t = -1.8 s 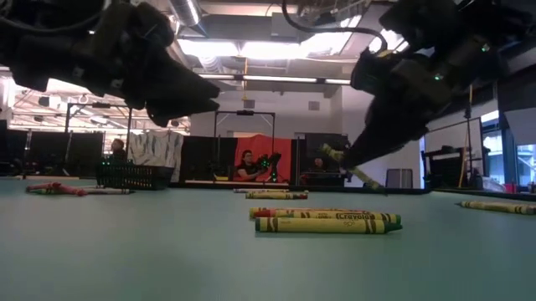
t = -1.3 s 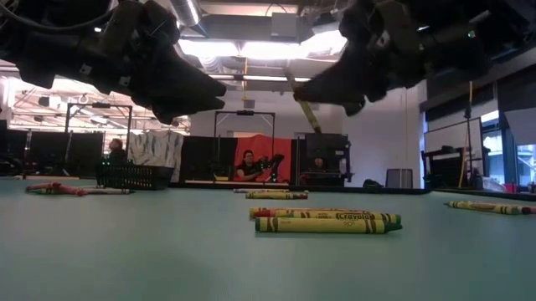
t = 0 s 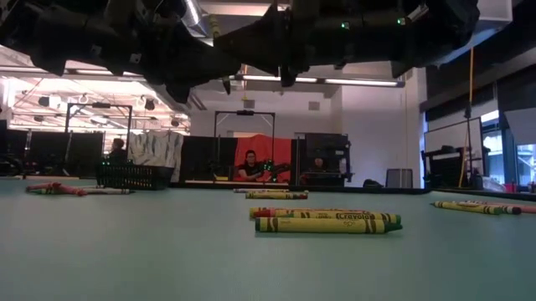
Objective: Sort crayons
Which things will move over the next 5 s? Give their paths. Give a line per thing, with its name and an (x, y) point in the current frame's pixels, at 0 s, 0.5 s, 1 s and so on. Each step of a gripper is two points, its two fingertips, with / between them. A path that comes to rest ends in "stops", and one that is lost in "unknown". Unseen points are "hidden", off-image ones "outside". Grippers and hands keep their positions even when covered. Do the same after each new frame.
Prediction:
yellow crayon with dark green tip: (220, 54) (195, 80) (169, 105) (146, 138) hidden hidden hidden hidden hidden hidden hidden
robot's left gripper: (238, 68)/(238, 67) (208, 82)/(208, 82) (174, 113)/(174, 113) (148, 151)/(148, 152) (139, 160)/(141, 161) (164, 135)/(168, 137) (211, 99)/(210, 93) (208, 124)/(205, 120) (219, 139)/(215, 136) stops
robot's right gripper: (215, 43)/(216, 46) (296, 51)/(287, 67) (333, 87)/(319, 99) (336, 91)/(322, 103) (336, 91)/(322, 103) (336, 90)/(322, 103) (335, 92)/(321, 103) (327, 123)/(326, 130) (446, 184)/(451, 182) (463, 208)/(475, 204) (462, 216)/(464, 215)

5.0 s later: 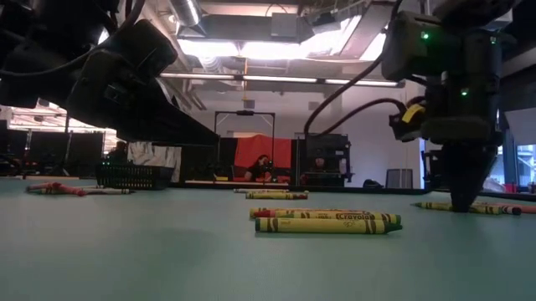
yellow crayon with green tip: (457, 207) (418, 202) (342, 150) (266, 98) (263, 95) (263, 96) (203, 83) (165, 110) hidden hidden hidden
red crayon: (65, 190) (60, 190) (44, 191) (27, 193) stops
robot's left gripper: (219, 141)/(217, 139) (224, 127)/(221, 123) (244, 117)/(242, 107) (256, 103)/(256, 92) (260, 86)/(259, 79) (262, 78)/(262, 78) (232, 75)/(232, 75) (171, 101)/(171, 102) (153, 129)/(153, 130) (152, 137)/(156, 141) (191, 127)/(191, 124)
robot's right gripper: (462, 216)/(464, 215) (423, 205)/(423, 205) (323, 145)/(323, 145) (266, 105)/(266, 105) (262, 102)/(262, 102) (261, 97)/(261, 99) (285, 71)/(277, 88) (287, 80)/(278, 96) stops

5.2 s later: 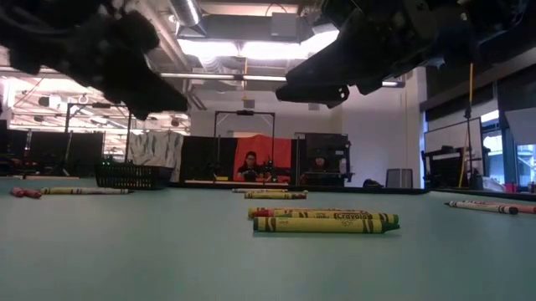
white crayon with black tip: (482, 207) (482, 207) (482, 207) (474, 207) (470, 207) (432, 195) (350, 141) (295, 101) (272, 87) (265, 82) hidden
robot's left gripper: (189, 106)/(186, 100) (192, 127)/(188, 122) (203, 144)/(198, 140) (202, 145)/(198, 141) (202, 146)/(197, 142) (205, 143)/(202, 139) (243, 121)/(242, 111) (268, 92)/(269, 81) (279, 75)/(280, 71) (269, 65)/(269, 65) (102, 34)/(100, 33)
robot's right gripper: (287, 80)/(278, 96) (332, 115)/(331, 124) (469, 163)/(470, 158) (486, 206)/(489, 202) (483, 215)/(483, 215) (446, 203)/(446, 202) (355, 148)/(355, 148) (278, 101)/(278, 101) (270, 99)/(270, 99) (271, 87)/(270, 93) (285, 77)/(274, 89)

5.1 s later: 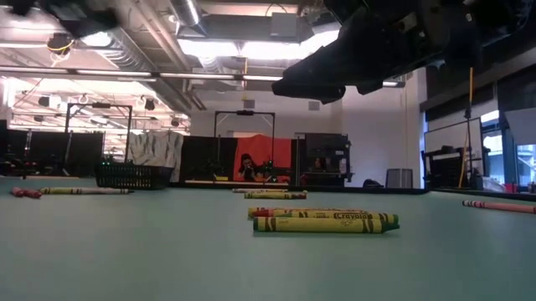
robot's left gripper: (10, 14)/(6, 11) outside outside (124, 5)/outside (178, 94)/(176, 85) (187, 114)/(187, 109) stops
robot's right gripper: (285, 77)/(274, 90) (284, 77)/(274, 90) (286, 79)/(276, 93) (286, 74)/(278, 94) (323, 133)/(323, 147) (413, 151)/(420, 155) (458, 173)/(466, 172) (471, 199)/(479, 194) (472, 210)/(480, 204) (471, 209)/(473, 208) (467, 206)/(467, 205)

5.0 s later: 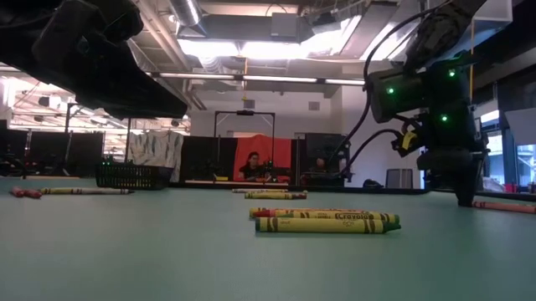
white crayon with black tip: (496, 206) (469, 194) (454, 206) (480, 214) (499, 218) (506, 220) (493, 214) (402, 160) (289, 81) (237, 46) (217, 37)
pink crayon: (511, 207) (509, 207) (523, 211) (533, 215) hidden hidden hidden hidden hidden hidden hidden
robot's left gripper: (186, 113)/(185, 109) (190, 106)/(189, 101) (195, 105)/(195, 99) (194, 108)/(194, 103) (194, 108)/(194, 102) (195, 108)/(194, 102) (196, 110)/(194, 103) (207, 106)/(204, 91) (204, 89)/(196, 73) (230, 73)/(220, 54) (236, 53)/(227, 38)
robot's right gripper: (467, 206)/(467, 205) (451, 184)/(451, 184) (397, 161)/(397, 161) (460, 166)/(455, 170) (513, 193)/(479, 196) (510, 240)/(494, 237) (494, 237)/(491, 237) (394, 157)/(394, 157) (263, 76)/(262, 77) (203, 7)/(204, 9) (199, 13)/(199, 14)

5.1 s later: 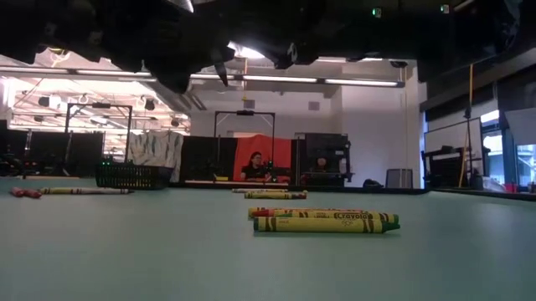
white crayon with black tip: (213, 35) (192, 35) (141, 55) hidden hidden hidden hidden hidden hidden hidden hidden
robot's left gripper: (234, 51)/(227, 39) (227, 45)/(227, 44) (159, 67)/(158, 66) outside outside outside (17, 28)/outside (171, 88)/(156, 81) (231, 124)/(220, 120) (215, 73)/(203, 57) (218, 72)/(206, 57)
robot's right gripper: (198, 16)/(199, 17) (197, 9)/(199, 16) outside/(236, 5) (240, 41)/(237, 47) (242, 42)/(237, 48) (242, 41)/(237, 49) (245, 44)/(242, 53) (394, 74)/(368, 94) (524, 65)/(481, 89) outside outside

